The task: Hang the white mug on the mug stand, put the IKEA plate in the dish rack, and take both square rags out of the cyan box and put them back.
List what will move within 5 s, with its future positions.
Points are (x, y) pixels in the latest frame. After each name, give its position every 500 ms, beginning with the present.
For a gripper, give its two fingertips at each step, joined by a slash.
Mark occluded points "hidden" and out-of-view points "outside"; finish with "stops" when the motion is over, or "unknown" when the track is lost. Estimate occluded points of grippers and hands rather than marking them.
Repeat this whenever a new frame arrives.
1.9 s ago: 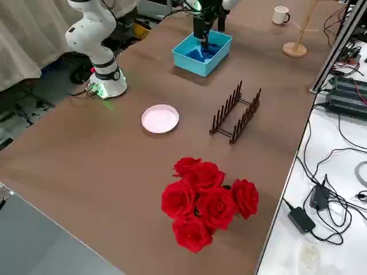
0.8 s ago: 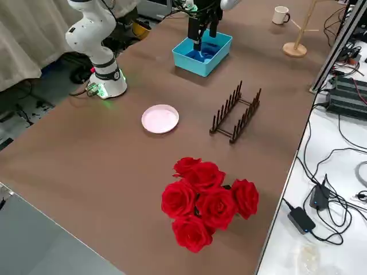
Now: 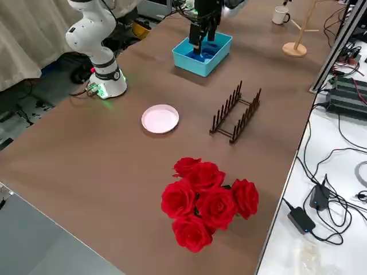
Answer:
white mug: (281, 15) (281, 15) (283, 15) (290, 11) (302, 4) (306, 4) (310, 5) (308, 9) (307, 13) (306, 16) (307, 17)
pink plate: (160, 119) (160, 119) (160, 119) (160, 119) (160, 119) (160, 118) (161, 117) (162, 111) (164, 105) (171, 95) (186, 79)
robot's left gripper: (285, 4)/(290, 0) (279, 9)/(285, 6) (285, 10)/(285, 10) (293, 4)/(293, 4) outside outside outside (309, 2)/(309, 2) (306, 7)/(306, 7) (304, 9)/(304, 8) outside
robot's right gripper: (198, 53)/(210, 41) (188, 68)/(200, 55) (174, 94)/(184, 81) (155, 122)/(161, 105) (156, 130)/(161, 115) (157, 134)/(162, 120) (159, 131)/(160, 126) (160, 129)/(160, 128) (160, 126)/(160, 126) (160, 99)/(160, 99) (172, 63)/(172, 63)

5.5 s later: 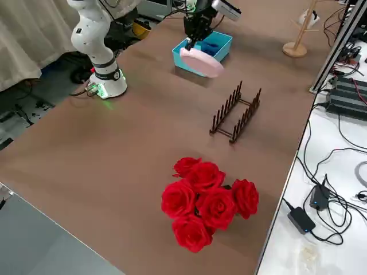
pink plate: (201, 62) (208, 76) (214, 89) (221, 95) (228, 101) (230, 105) (228, 107) (226, 109) (222, 111) stops
dark blue rag: (210, 50) (210, 50) (210, 50) (210, 50) (210, 50) (210, 50) (211, 48) (215, 43) (229, 20) (242, 8) (256, 10)
robot's left gripper: outside outside outside (219, 25)/(230, 21) (211, 46)/(221, 41) (211, 54)/(220, 48) (213, 54)/(216, 51) (217, 44)/(218, 43) (226, 23)/(226, 22) (256, 4)/(257, 4) (268, 6)/(268, 5)
robot's right gripper: (188, 49)/(188, 49) (195, 68)/(196, 69) (204, 70)/(205, 71) (217, 78)/(217, 79) (220, 84)/(221, 84) (222, 88)/(223, 89) (222, 91)/(223, 92) (221, 92)/(224, 94) (219, 86)/(230, 96) stops

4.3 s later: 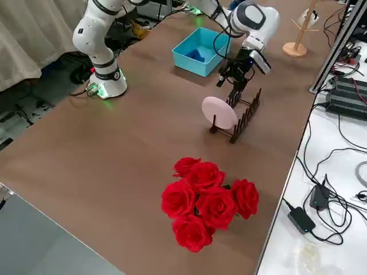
dark blue rag: (237, 7) (251, 9) (262, 11) hidden hidden hidden (272, 11) (274, 23) (275, 17) (276, 11) (277, 7)
robot's left gripper: (243, 9)/(244, 8) (267, 1)/(267, 1) (268, 13)/(268, 12) (267, 20)/(267, 20) (268, 16)/(269, 16) (270, 9)/(271, 9) (276, 10)/(277, 10) (278, 25)/(278, 25) (274, 29)/(275, 29) (280, 13)/(281, 12) (280, 6)/(280, 6)
robot's right gripper: (220, 85)/(231, 96) (221, 85)/(232, 95) (219, 89)/(230, 99) (219, 91)/(230, 101) (220, 95)/(231, 104) (222, 99)/(233, 107) (223, 100)/(233, 108) (222, 104)/(233, 112) (224, 102)/(234, 110) (221, 90)/(231, 97) (225, 54)/(237, 54)

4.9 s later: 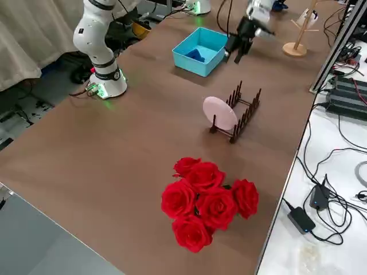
bright blue rag: (195, 56) (195, 56) (195, 56) (195, 56) (195, 56) (195, 56) (195, 56) (192, 60) (189, 64) (180, 86) (171, 109)
dark blue rag: (278, 6) (277, 13) (273, 16) (263, 10) (254, 5) (240, 9) (224, 17) (218, 34) (213, 50) stops
robot's left gripper: (280, 7)/(281, 6) (281, 13)/(281, 13) (280, 22)/(280, 21) (274, 11)/(275, 10) outside (240, 4)/(241, 4) (228, 14)/(229, 14) (222, 30)/(222, 29) (222, 30)/(227, 28) (249, 10)/(254, 6) outside
robot's right gripper: (225, 61)/(236, 62) (216, 34)/(230, 25) (206, 22)/(217, 12) (193, 37)/(203, 28) (192, 47)/(201, 40) (193, 56)/(201, 50) (196, 55)/(196, 55) (202, 36)/(202, 36) (196, 52)/(197, 52) (190, 77)/(191, 77) (170, 112)/(171, 111)

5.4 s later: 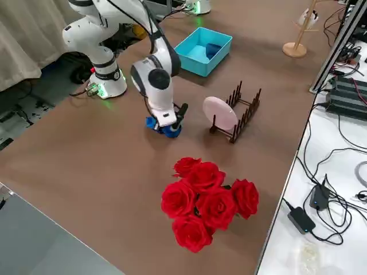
pink plate: (220, 113) (225, 115) (229, 118) stops
bright blue rag: (163, 127) (169, 121) (175, 115) (178, 94) (181, 69) (189, 48) (195, 38) (196, 46) (198, 54) (198, 57) (198, 57)
robot's right gripper: (162, 127)/(162, 125) (184, 113)/(185, 112) (187, 108)/(188, 107) (184, 100)/(185, 99) (188, 55)/(189, 53) (198, 31)/(199, 30) (198, 28)/(199, 28) (195, 40)/(202, 36) (204, 49)/(216, 40) (197, 59)/(213, 46) (202, 39)/(220, 26)

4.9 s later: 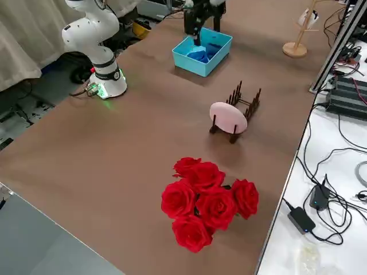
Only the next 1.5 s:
robot's right gripper: (198, 45)/(216, 32) (206, 35)/(223, 22) (205, 37)/(221, 24) (204, 37)/(220, 25)

